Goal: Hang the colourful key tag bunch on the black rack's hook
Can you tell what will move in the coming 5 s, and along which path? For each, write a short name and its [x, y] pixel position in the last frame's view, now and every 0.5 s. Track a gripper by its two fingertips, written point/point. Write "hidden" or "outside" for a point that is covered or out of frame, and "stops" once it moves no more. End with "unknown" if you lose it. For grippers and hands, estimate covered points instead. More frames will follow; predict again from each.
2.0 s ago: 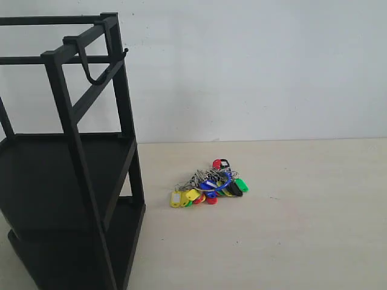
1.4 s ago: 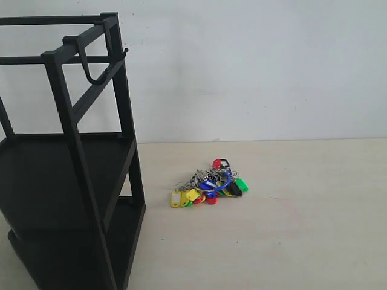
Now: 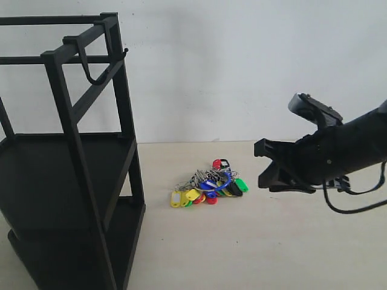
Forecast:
colourful key tag bunch: [209, 185] [209, 185] [209, 185] [208, 185] [207, 185] [206, 185] [203, 185] [204, 184] [217, 171] [241, 156] [247, 159]
robot's right gripper: [258, 180]/[268, 184] [216, 174]/[234, 183] [217, 180]/[235, 190] [210, 176]/[228, 184] [213, 173]/[230, 181] [215, 180]/[231, 189] [219, 182]/[221, 183] [223, 164]/[225, 164] [236, 135]/[238, 135] [257, 119]/[259, 120] [262, 115]/[265, 116]

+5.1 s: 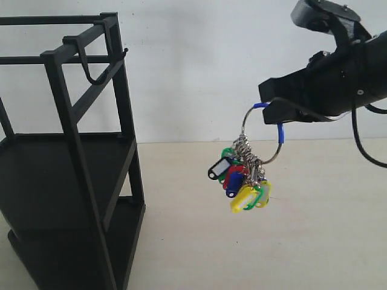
colourful key tag bunch: [247, 160] [238, 166] [214, 155] [175, 138] [133, 124] [125, 129] [118, 133] [116, 141] [114, 146] [112, 150] [111, 150]
robot's right gripper: [264, 116]/[266, 116] [253, 125]/[256, 125] [242, 120]/[245, 119] [188, 63]/[191, 63] [157, 59]/[161, 59] [131, 61]/[135, 61] [129, 71]/[133, 71] [96, 67]/[102, 67] [70, 64]/[125, 64] [121, 67]/[150, 67] [228, 119]/[228, 119]

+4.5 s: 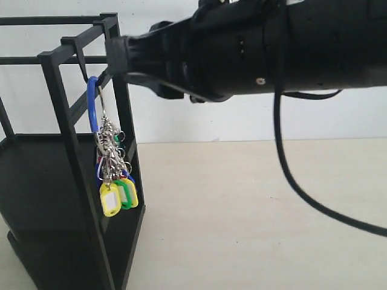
robot's right gripper: [121, 67]/[150, 67] [228, 119]/[228, 119] [256, 215]/[256, 215] [256, 219]/[256, 219] [358, 219]/[358, 219] outside outside outside stops

